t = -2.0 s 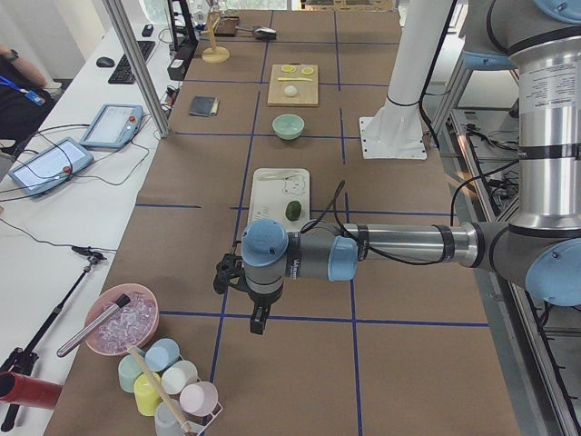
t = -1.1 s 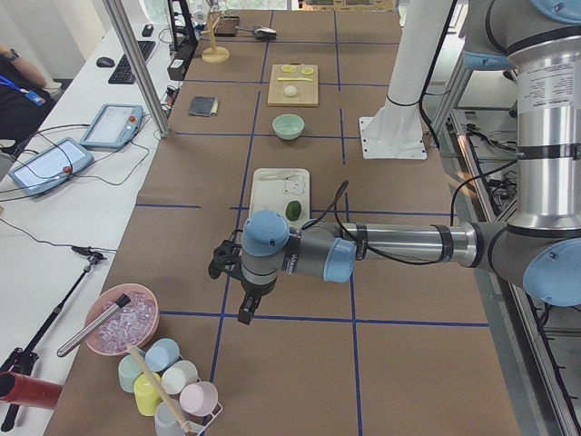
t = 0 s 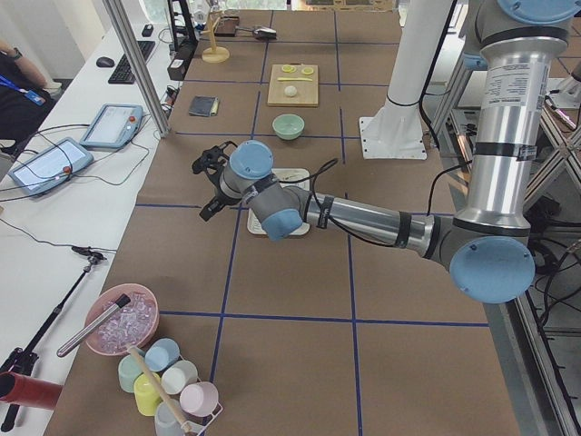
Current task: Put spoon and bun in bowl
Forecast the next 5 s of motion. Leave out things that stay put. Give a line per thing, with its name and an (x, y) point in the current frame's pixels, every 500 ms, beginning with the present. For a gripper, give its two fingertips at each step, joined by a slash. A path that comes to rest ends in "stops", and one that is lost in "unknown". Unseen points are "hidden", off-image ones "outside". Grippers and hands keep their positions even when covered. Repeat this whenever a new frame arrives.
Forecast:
white spoon: (279, 178) (279, 178) (279, 178) (279, 178) (278, 177) (277, 175) (276, 171) (275, 161) (278, 147) (281, 134) (282, 126)
robot's left gripper: (208, 217)/(231, 198) (231, 194)/(247, 175) (249, 189)/(255, 170) (266, 182)/(267, 166) (272, 184)/(272, 172) (272, 182)/(272, 173) (272, 178)/(272, 177) (270, 164)/(270, 163) (268, 133)/(268, 132) (277, 124)/(276, 123) (280, 127)/(278, 124)

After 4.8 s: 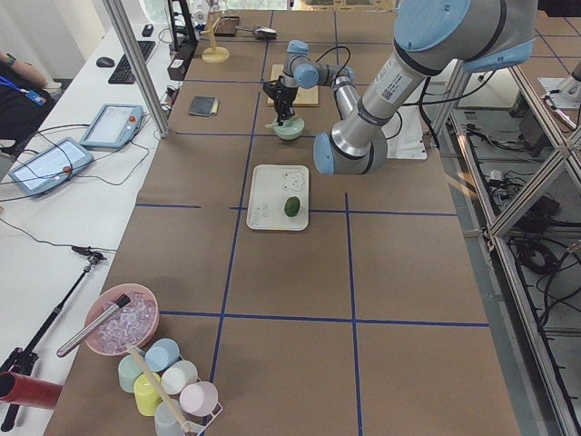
robot's left gripper: (280, 126)/(279, 125) (282, 128)/(278, 121) (266, 132)/(268, 118) (216, 167)/(234, 154) (203, 259)/(219, 233) (234, 310)/(243, 276) (240, 314)/(248, 279) stops
robot's right gripper: (289, 8)/(286, 2) (289, 8)/(286, 1) (287, 7)/(284, 0) (283, 5)/outside (282, 15)/(276, 10) (284, 40)/(280, 33) (285, 72)/(281, 63) (285, 88)/(283, 79) (287, 91)/(284, 84) (286, 90)/(286, 90) (285, 90)/(285, 90)

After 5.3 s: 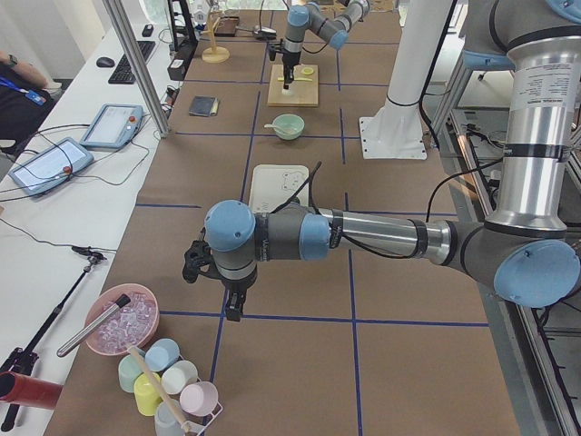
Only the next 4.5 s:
white round bun: (287, 91) (287, 106) (287, 120) (288, 127) stops
robot's left gripper: (239, 313)/(247, 278) (239, 313)/(247, 279) (239, 314)/(247, 279) (239, 314)/(247, 279) (238, 313)/(247, 279) (238, 318)/(247, 283) (238, 326)/(247, 291) (242, 327)/(251, 293) stops
robot's right gripper: (284, 90)/(284, 90) (280, 103)/(280, 103) (282, 122)/(282, 121) (282, 125)/(283, 119) (270, 103)/(269, 90) (269, 60)/(263, 50) (281, 20)/(274, 11) (298, 11)/(295, 3) (303, 11)/(301, 3) (303, 10)/(301, 3)

